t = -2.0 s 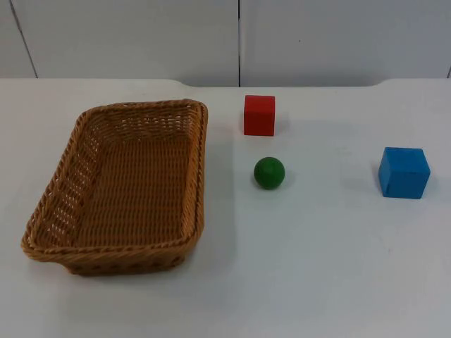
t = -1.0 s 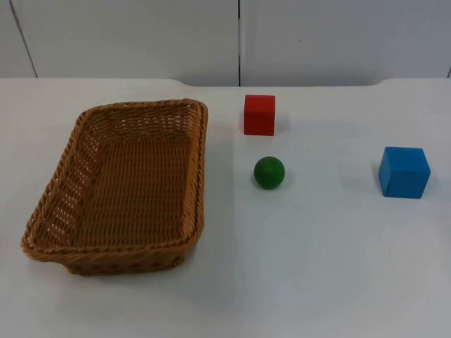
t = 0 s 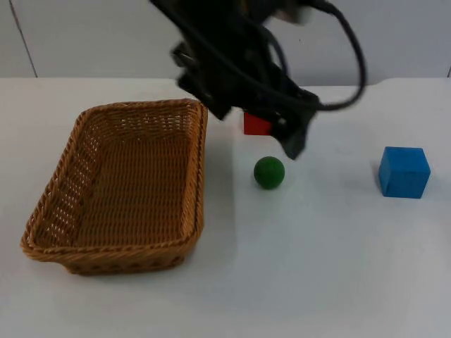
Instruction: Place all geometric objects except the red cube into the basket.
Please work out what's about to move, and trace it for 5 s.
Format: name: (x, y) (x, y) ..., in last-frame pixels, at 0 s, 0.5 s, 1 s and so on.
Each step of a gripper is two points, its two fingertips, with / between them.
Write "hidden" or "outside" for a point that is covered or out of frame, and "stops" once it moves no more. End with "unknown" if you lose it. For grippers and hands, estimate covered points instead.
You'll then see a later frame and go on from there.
green ball: (269, 173) (269, 173) (269, 176) (269, 182) (277, 136) (230, 129) (159, 159) (110, 181) (113, 206) (115, 231) (115, 242)
left gripper: (221, 119)/(293, 158) (243, 140)/(298, 188) (253, 157)/(293, 201) (255, 170)/(281, 203) (263, 132)/(293, 156) (213, 129)/(252, 149) (139, 161)/(181, 176) (85, 176)/(133, 186) (61, 153)/(126, 162) (38, 130)/(120, 138) (11, 132)/(94, 141)

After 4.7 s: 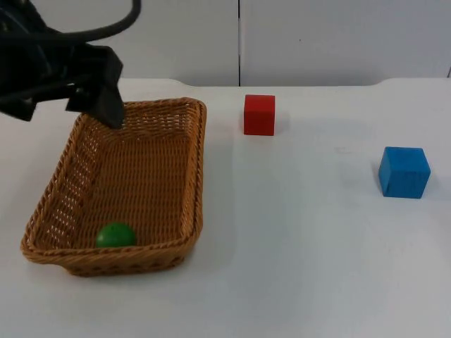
blue cube: (404, 173) (404, 173) (404, 173) (404, 173) (404, 173) (403, 173) (408, 153) (399, 107) (341, 67) (202, 79) (150, 148)
left gripper: (28, 120)/(118, 128) (0, 139)/(78, 150) outside outside outside outside outside outside outside outside outside
right gripper: outside outside outside outside outside (367, 165)/(442, 165) (373, 155)/(435, 149) (369, 109)/(421, 99) (311, 71)/(364, 55) (172, 83)/(220, 65) (128, 156)/(171, 135)

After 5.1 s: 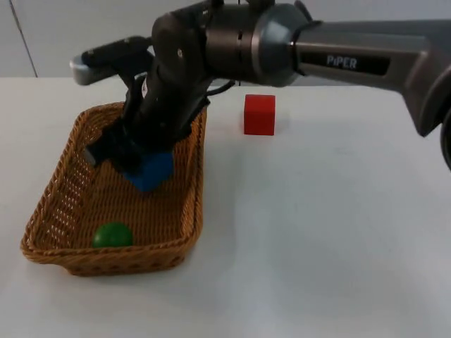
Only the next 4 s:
blue cube: (147, 163) (142, 174) stops
right gripper: (126, 172)/(168, 151) (107, 89)/(174, 60) outside outside outside outside outside outside outside

